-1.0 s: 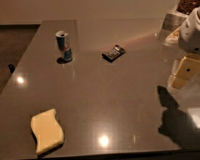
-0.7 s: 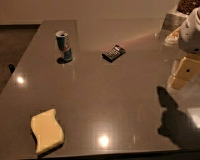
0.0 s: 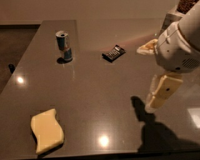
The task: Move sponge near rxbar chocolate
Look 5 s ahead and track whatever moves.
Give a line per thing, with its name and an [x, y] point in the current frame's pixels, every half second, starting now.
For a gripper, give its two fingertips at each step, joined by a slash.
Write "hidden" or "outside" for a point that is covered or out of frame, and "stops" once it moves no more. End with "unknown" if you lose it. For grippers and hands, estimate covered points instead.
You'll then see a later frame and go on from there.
yellow sponge: [47, 131] [47, 131] [47, 131] [47, 131] [47, 131] [47, 131] [47, 127] [59, 108] [82, 78] [102, 62] [118, 58]
robot gripper: [137, 51]/[149, 111] [107, 62]/[115, 124] [76, 74]/[81, 137] [58, 84]/[62, 148] [48, 93]/[51, 157] [46, 101]/[48, 155] [47, 117]/[48, 146] [59, 101]/[60, 122] [81, 74]/[79, 89] [101, 59]/[99, 71] [117, 56]/[114, 66]

